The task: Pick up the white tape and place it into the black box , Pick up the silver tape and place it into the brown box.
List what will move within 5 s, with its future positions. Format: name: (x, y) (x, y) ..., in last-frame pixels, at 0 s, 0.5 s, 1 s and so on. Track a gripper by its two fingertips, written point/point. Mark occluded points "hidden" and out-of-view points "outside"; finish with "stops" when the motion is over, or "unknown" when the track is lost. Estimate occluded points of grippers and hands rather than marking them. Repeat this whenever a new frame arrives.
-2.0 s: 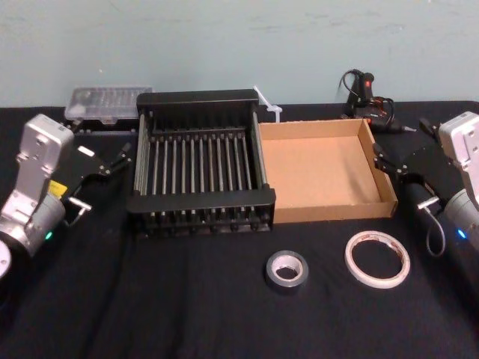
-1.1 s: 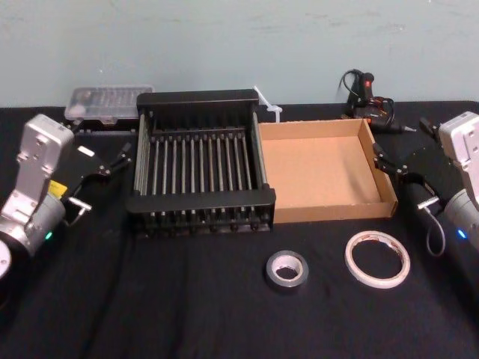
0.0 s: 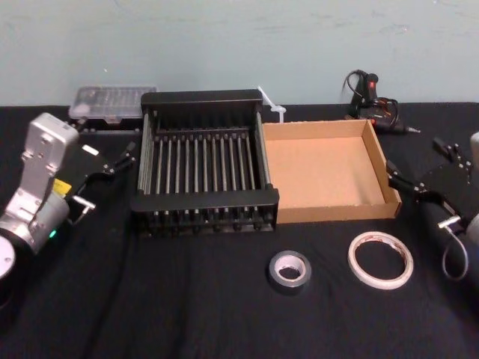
robot's right gripper: (389, 162)/(433, 142) (398, 181)/(441, 161) (400, 202)/(442, 182) (396, 223)/(436, 204) (390, 242)/(429, 223) (389, 250)/(427, 231) (387, 254)/(424, 236) (387, 254)/(424, 235) (393, 250)/(417, 238) (404, 246)/(410, 243) (405, 246)/(409, 244)

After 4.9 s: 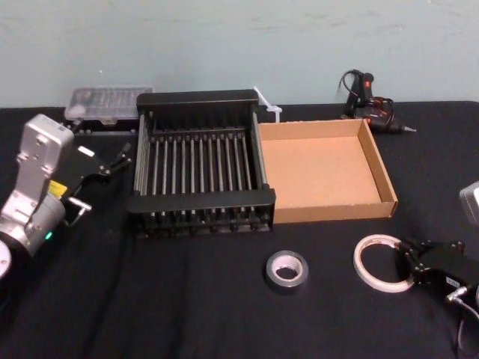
white tape roll: (385, 263) (384, 262) (383, 250) (381, 238) (375, 220) (361, 196) (341, 177) (318, 163) (299, 153) (274, 142) (250, 137)
robot's right gripper: (405, 246)/(409, 244) (405, 244)/(409, 242) (400, 236)/(404, 233) (403, 220)/(408, 218) (394, 201)/(398, 199) (379, 178)/(383, 176) (359, 158)/(364, 156) (335, 147)/(340, 145) (316, 136)/(320, 134) (294, 124)/(298, 122) (269, 120)/(273, 117)

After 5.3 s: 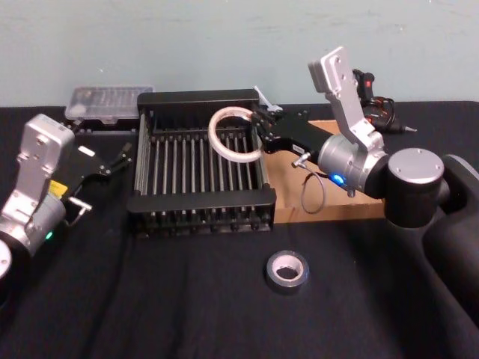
white tape roll: (237, 135) (225, 136) (222, 139) (224, 152) (228, 170) stops
robot's right gripper: (257, 116)/(261, 114) (244, 117)/(248, 115) (240, 122)/(243, 119) (240, 121)/(244, 119) (232, 125)/(249, 113) (227, 130)/(258, 109) (240, 128)/(274, 107) (262, 138)/(298, 118) (287, 159)/(323, 137) (307, 181)/(343, 156) (309, 212)/(343, 183)

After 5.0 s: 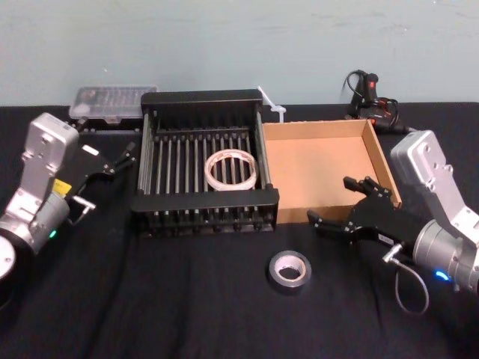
silver tape roll: (288, 272) (288, 272) (288, 272) (288, 272) (286, 271) (284, 271) (285, 269) (288, 264) stops
robot's right gripper: (309, 212)/(343, 183) (299, 238)/(332, 206) (289, 249)/(319, 217) (284, 256)/(314, 224) (281, 257)/(310, 226) (281, 259)/(310, 228) (282, 258)/(308, 230) (285, 254)/(305, 233) (292, 248)/(301, 239) stops

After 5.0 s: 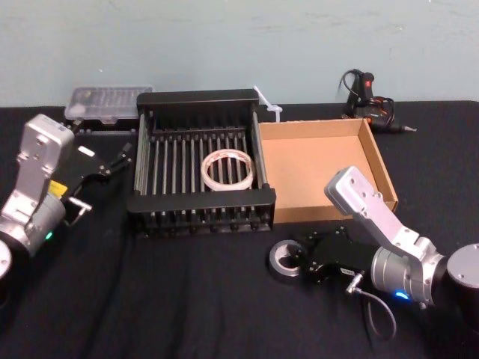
silver tape roll: (288, 261) (289, 258) (290, 255) (302, 231) (319, 206) (334, 192) (335, 179) (331, 166) (324, 160) stops
robot's right gripper: (293, 247)/(299, 241) (291, 249)/(296, 243) (290, 243)/(295, 236) (304, 214)/(310, 208) (326, 190)/(333, 185) (343, 178)/(350, 174) (348, 166)/(355, 163) (338, 155)/(345, 152) (333, 148)/(339, 145) stops

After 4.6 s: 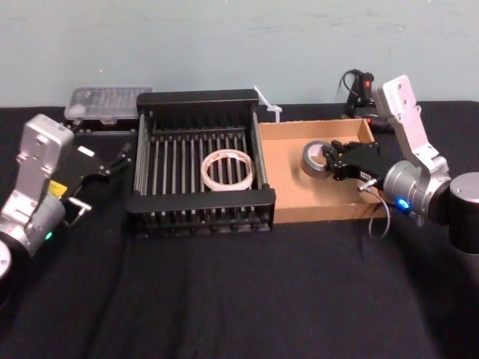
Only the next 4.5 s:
silver tape roll: (320, 159) (320, 160) (318, 171) stops
robot's right gripper: (329, 149)/(336, 146) (330, 150)/(336, 147) (326, 151)/(339, 144) (317, 154)/(347, 141) (317, 172)/(352, 152) (322, 186)/(358, 163) (326, 191)/(363, 167) (324, 191)/(361, 168) (318, 187)/(358, 166) (322, 183)/(363, 166)

